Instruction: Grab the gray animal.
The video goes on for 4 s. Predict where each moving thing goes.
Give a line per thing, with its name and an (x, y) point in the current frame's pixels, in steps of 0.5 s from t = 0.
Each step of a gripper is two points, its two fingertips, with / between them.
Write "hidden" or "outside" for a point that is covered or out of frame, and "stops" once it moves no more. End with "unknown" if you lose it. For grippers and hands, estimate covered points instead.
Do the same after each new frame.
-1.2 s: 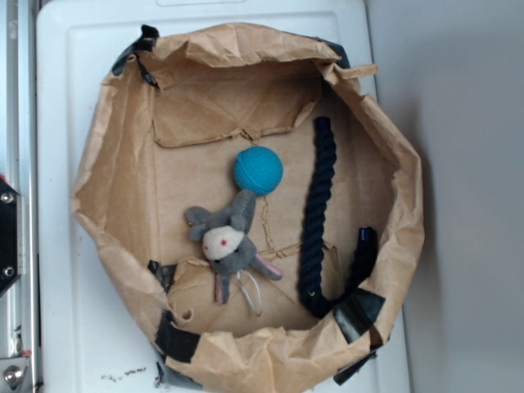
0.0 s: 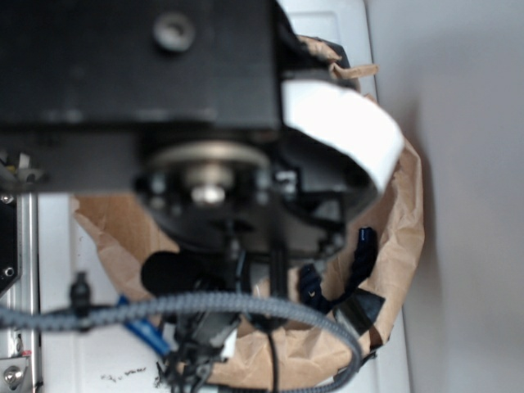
gray plush animal: hidden hidden (229, 242) (229, 242) (229, 242) (251, 250) (288, 262) (320, 262) (327, 231)
blue ball: hidden hidden (258, 170) hidden (258, 170) (263, 171) (272, 172) (279, 173) hidden
black robot gripper: (237, 233)/(311, 242) (242, 221)/(315, 231) (262, 180)/(336, 196) (223, 164)/(278, 186) (198, 191)/(224, 196) (221, 219)/(240, 207) (264, 227)/(289, 226) (301, 222)/(332, 230) (307, 188)/(344, 195)

